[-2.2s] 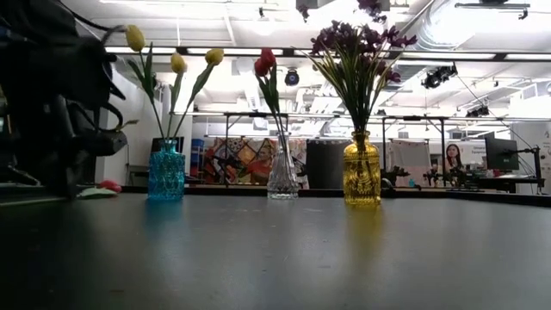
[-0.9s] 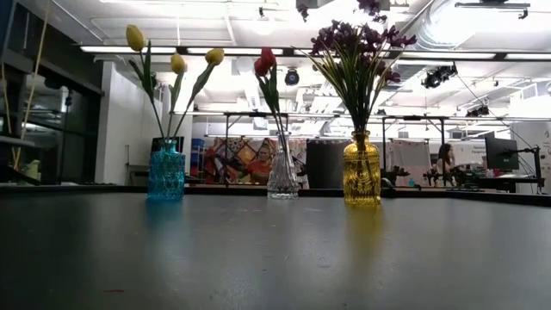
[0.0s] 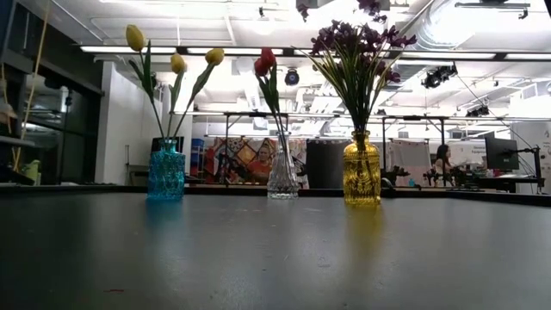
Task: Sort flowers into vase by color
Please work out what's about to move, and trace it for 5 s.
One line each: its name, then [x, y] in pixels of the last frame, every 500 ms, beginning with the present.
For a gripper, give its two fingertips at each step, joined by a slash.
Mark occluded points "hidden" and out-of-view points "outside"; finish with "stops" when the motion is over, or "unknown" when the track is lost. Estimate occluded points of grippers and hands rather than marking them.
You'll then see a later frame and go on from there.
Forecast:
red tulip with green stem: hidden hidden hidden hidden [278, 14] [277, 61] [280, 93] [280, 95] [281, 99] [278, 105] [274, 107]
right gripper: outside outside outside outside outside [272, 31]/[278, 34] [274, 52]/[279, 54] [274, 52]/[280, 55] [276, 56]/[281, 59] [274, 53]/[285, 60] [289, 19]/[302, 28]

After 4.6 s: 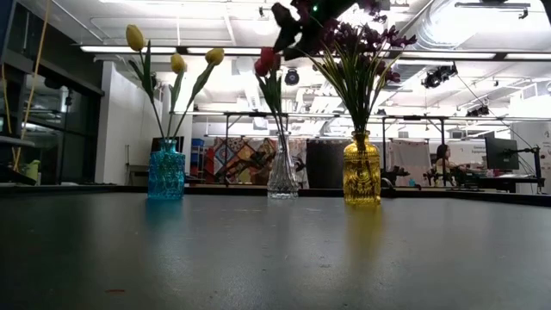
left gripper: outside outside outside outside outside outside [154, 53]/[152, 48] [154, 54]/[152, 48] [151, 53]/[150, 48] [147, 49]/[145, 45] [142, 44]/[141, 41]
right gripper: [273, 52]/[286, 59] [293, 10]/[306, 21] outside outside outside outside outside [457, 48]/[459, 52] [473, 59]/[475, 62] [468, 59]/[470, 62] [463, 59]/[464, 63]

